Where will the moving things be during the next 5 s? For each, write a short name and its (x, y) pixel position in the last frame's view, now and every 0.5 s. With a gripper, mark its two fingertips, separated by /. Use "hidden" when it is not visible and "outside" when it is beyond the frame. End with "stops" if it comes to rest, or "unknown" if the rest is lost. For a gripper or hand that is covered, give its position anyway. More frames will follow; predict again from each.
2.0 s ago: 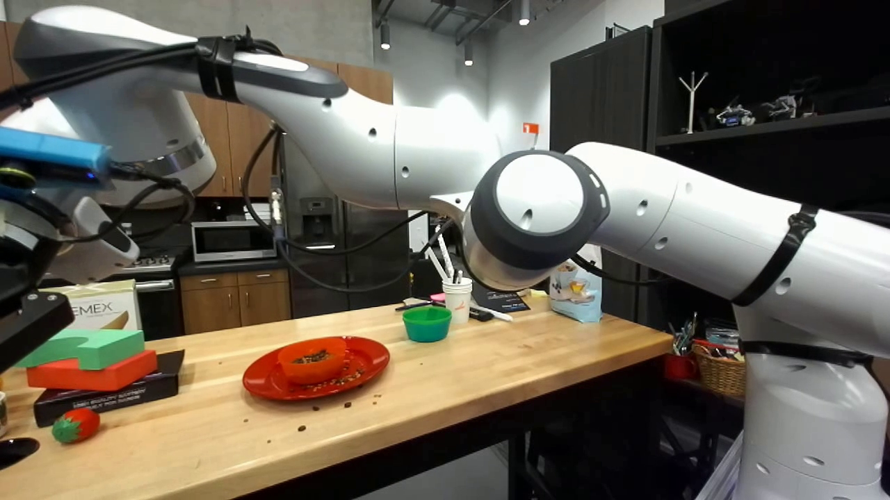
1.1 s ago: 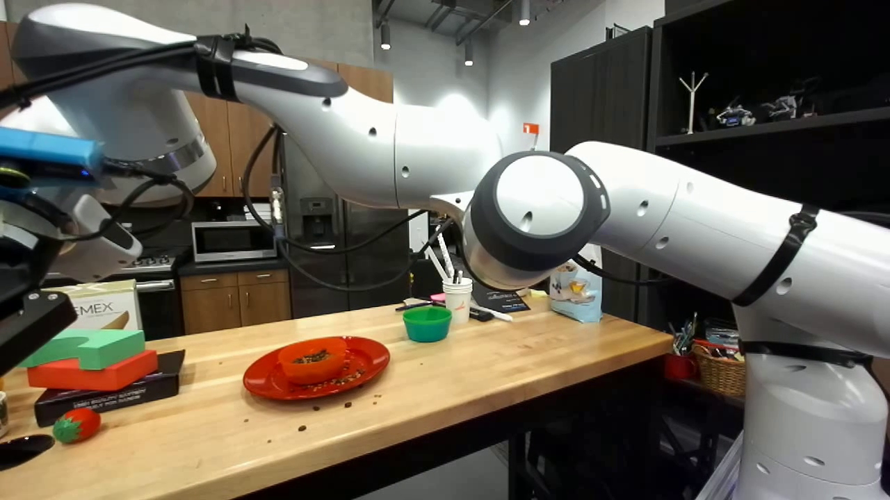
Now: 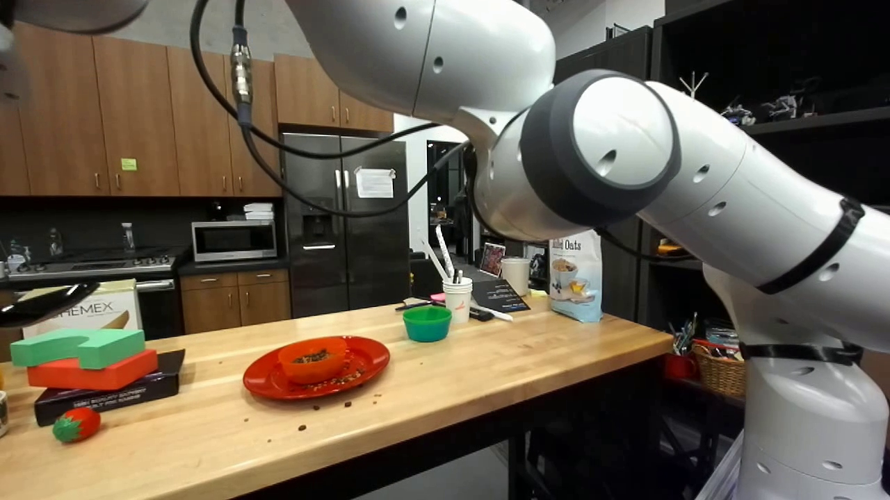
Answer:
black serving spoon: (39, 306) (31, 280) (31, 251) (59, 246) (102, 188) (75, 143) (71, 143) (73, 155) (75, 166) (146, 137) (179, 125)
gripper: outside outside outside outside outside outside outside outside outside (4, 163)/(16, 157) (154, 104)/(162, 101)

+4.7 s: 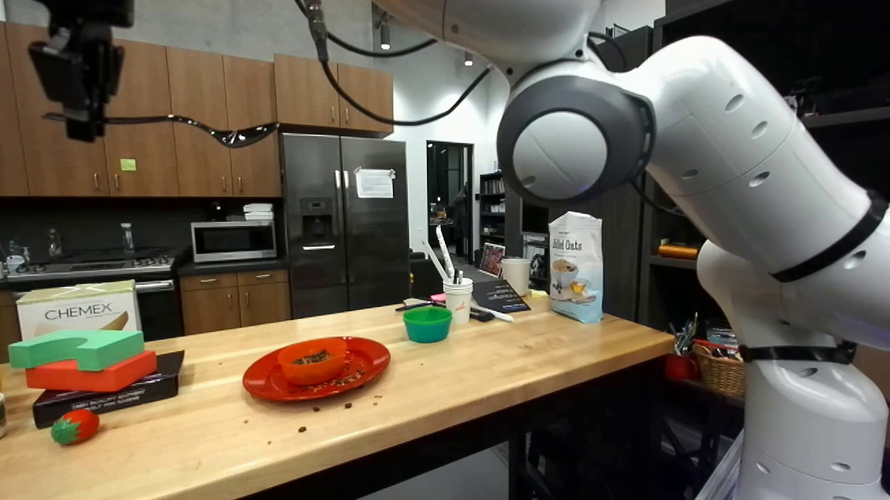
black serving spoon: (172, 125) (182, 124) (191, 124) (212, 196) (243, 204) (299, 169) (359, 127) (368, 130) (411, 103) (456, 74) (475, 116)
gripper: (81, 140)/(90, 135) (165, 97)/(174, 95) (100, 117)/(117, 117) (112, 227)/(131, 219) (142, 229)/(158, 221) (219, 172)/(231, 166) (281, 135)/(293, 132) (288, 145)/(299, 141) (326, 125)/(337, 121) (384, 91)/(393, 88) (408, 131)/(418, 129)

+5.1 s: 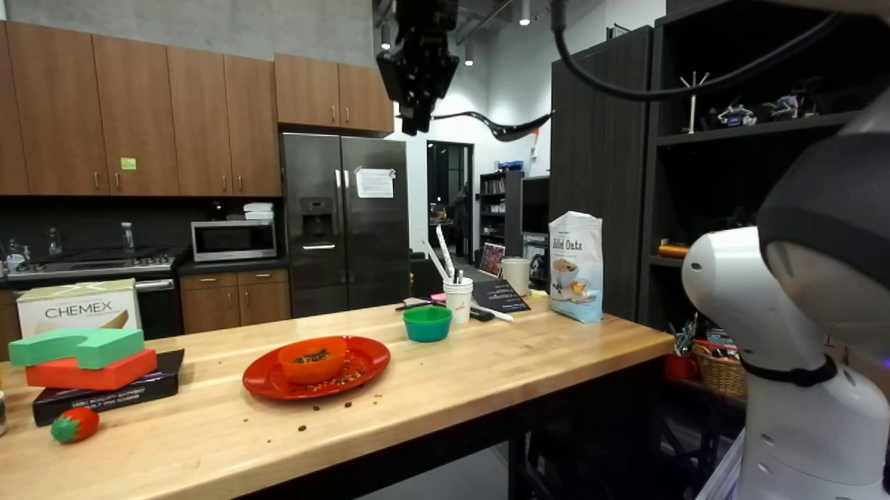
black serving spoon: (477, 122) (480, 149) (488, 168) (482, 192) (467, 205) (452, 215) (445, 213) (443, 205) (443, 201) (444, 199) (440, 192)
gripper: (409, 139)/(419, 136) (416, 172)/(426, 169) (427, 186)/(437, 183) (420, 210)/(430, 207) (396, 235)/(407, 232) (387, 238)/(397, 235) (386, 238)/(397, 235) (375, 233)/(383, 229) (372, 226)/(376, 223) (374, 227)/(377, 224) (359, 208)/(358, 205)

